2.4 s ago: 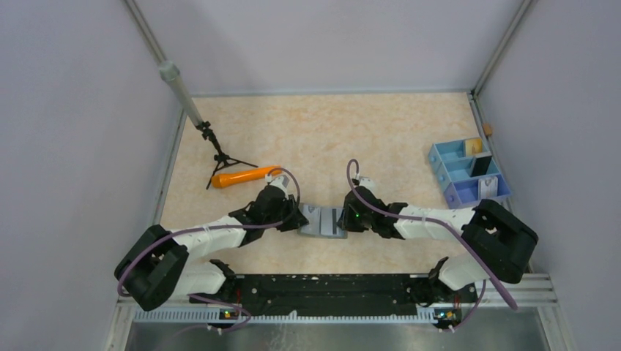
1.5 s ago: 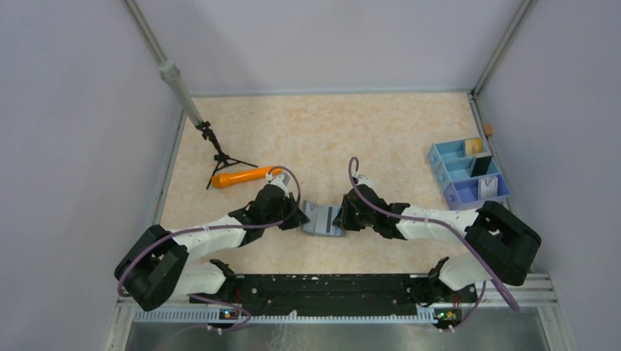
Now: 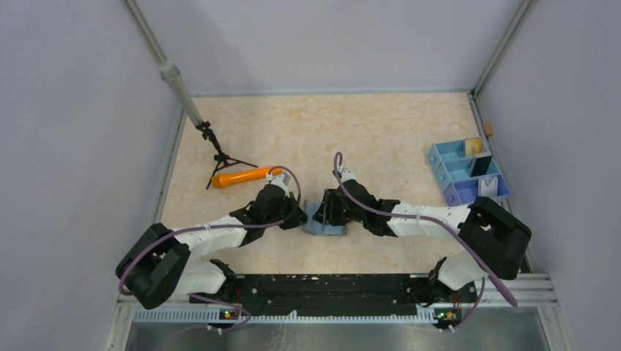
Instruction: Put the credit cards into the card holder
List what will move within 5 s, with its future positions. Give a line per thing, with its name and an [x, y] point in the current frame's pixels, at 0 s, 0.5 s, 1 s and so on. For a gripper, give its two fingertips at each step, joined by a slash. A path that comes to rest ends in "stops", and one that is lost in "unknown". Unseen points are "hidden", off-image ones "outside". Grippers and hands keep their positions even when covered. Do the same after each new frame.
robot's left gripper: [309, 219]/[309, 219] [303, 218]/[307, 217] [276, 212]/[298, 206] [288, 208]/[309, 204] [240, 168]/[268, 164] [232, 176]/[261, 173] stops
robot's right gripper: [314, 217]/[320, 216] [340, 223]/[345, 223] [356, 209]/[372, 211] [389, 182]/[410, 188] [449, 154]/[468, 167] [478, 144]/[492, 158] [473, 154]/[485, 166] [478, 153]/[486, 161] [480, 153]/[486, 159] [482, 150]/[487, 155] [492, 150]/[493, 151]

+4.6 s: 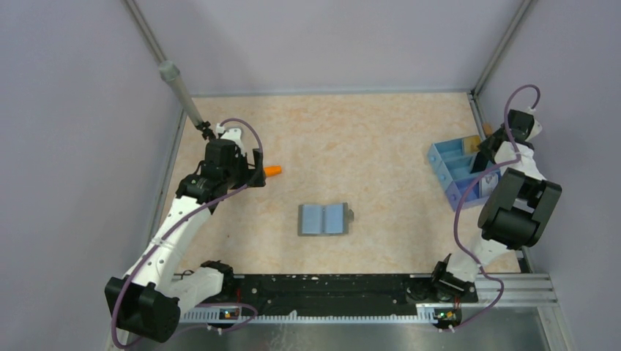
robot's right gripper: [483, 150]/[487, 154] [493, 149]/[494, 150] [498, 140]/[502, 144] [473, 155]/[485, 161] [470, 165]/[480, 170] [467, 168]/[477, 171] [473, 169]/[475, 170] [474, 168]/[474, 168] [476, 153]/[476, 153] [466, 164]/[471, 165] [470, 164]/[475, 165]

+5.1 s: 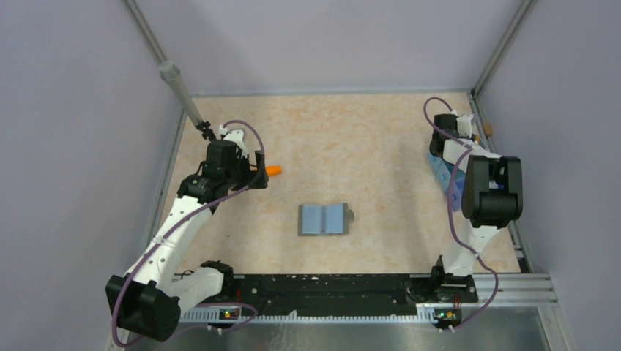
black credit card: hidden hidden hidden hidden hidden [375, 161] [358, 172] [330, 192] [319, 199] stops
robot's left gripper: [239, 179]/[266, 178] [239, 179]/[266, 178] [239, 179]/[266, 178] [239, 179]/[266, 178] [239, 179]/[266, 178] [249, 180]/[275, 180] [281, 197]/[299, 195] [310, 200]/[319, 204] [319, 207]/[319, 208] [317, 210]/[317, 210] [317, 204]/[317, 204]
robot's right gripper: [471, 164]/[476, 165] [473, 166]/[477, 166] [476, 167]/[477, 167] [478, 157]/[478, 157] [466, 139]/[466, 139] [416, 140]/[416, 140] [348, 186]/[348, 186] [331, 193]/[331, 193] [327, 195]/[327, 195] [322, 201]/[325, 198] [316, 197]/[316, 197]

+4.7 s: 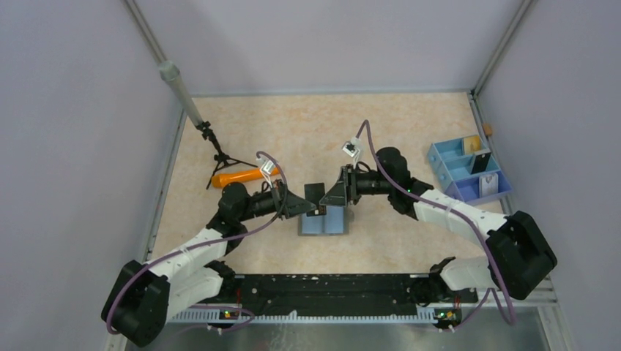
black credit card: [315, 199] [319, 196] [328, 207] [328, 211] [327, 216] [325, 220] [327, 221] [325, 221] [321, 220] stops
robot's left gripper: [316, 205]/[316, 205] [312, 206]/[318, 206] [297, 219]/[310, 216] [295, 222]/[307, 219] [298, 222]/[306, 220] stops
robot's right gripper: [319, 201]/[322, 199] [318, 196]/[318, 196] [330, 208]/[330, 208] [329, 210]/[329, 210] [329, 215]/[329, 215] [326, 219]/[326, 219] [330, 221]/[330, 221] [326, 221]/[326, 221] [319, 220]/[319, 220] [322, 218]/[329, 219] [320, 219]/[325, 220]

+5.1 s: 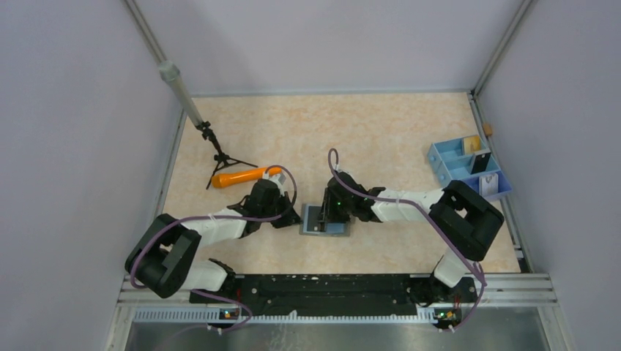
robot's left gripper: [302, 221]/[302, 221] [302, 221]/[302, 221] [286, 220]/[305, 214] [253, 177]/[278, 172] [236, 178]/[264, 176] [236, 178]/[264, 177] [237, 179]/[265, 177] [238, 179]/[266, 178] [239, 180]/[267, 178] [241, 181]/[269, 180] [246, 182]/[273, 182]
robot's right gripper: [318, 219]/[323, 220] [312, 216]/[320, 216] [333, 188]/[350, 187] [426, 153]/[446, 159] [468, 151]/[484, 160] [475, 153]/[487, 163] [475, 151]/[485, 159] [476, 147]/[486, 155] [481, 147]/[486, 151] [490, 147]/[490, 147] [510, 137]/[510, 137]

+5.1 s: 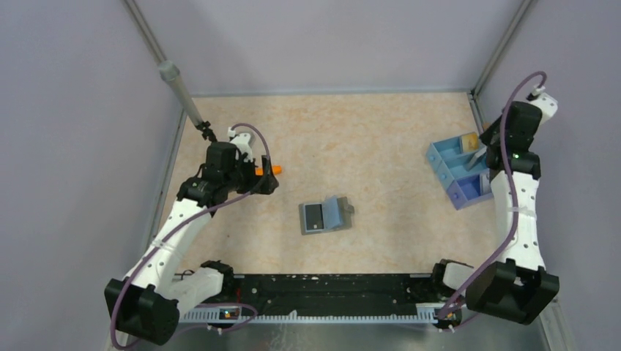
black credit card: hidden [363, 175] [328, 205] [328, 212] [323, 206] [318, 201] [319, 200] [328, 209] [336, 212] stops
robot's left gripper: [251, 182]/[277, 183] [290, 196]/[306, 198] [314, 209]/[323, 216] [323, 220]/[323, 220] [320, 218]/[320, 218] [317, 208]/[317, 208] [309, 208]/[318, 207] [294, 219]/[312, 215] [296, 222]/[311, 219] [301, 217]/[309, 216] [302, 217]/[306, 216]
robot's right gripper: [492, 132]/[492, 132] [364, 168]/[364, 168] [325, 198]/[325, 198] [321, 205]/[321, 205] [317, 194]/[325, 190] [318, 194]/[322, 194] [319, 195]/[319, 195] [329, 205]/[329, 205] [335, 209]/[335, 209] stops

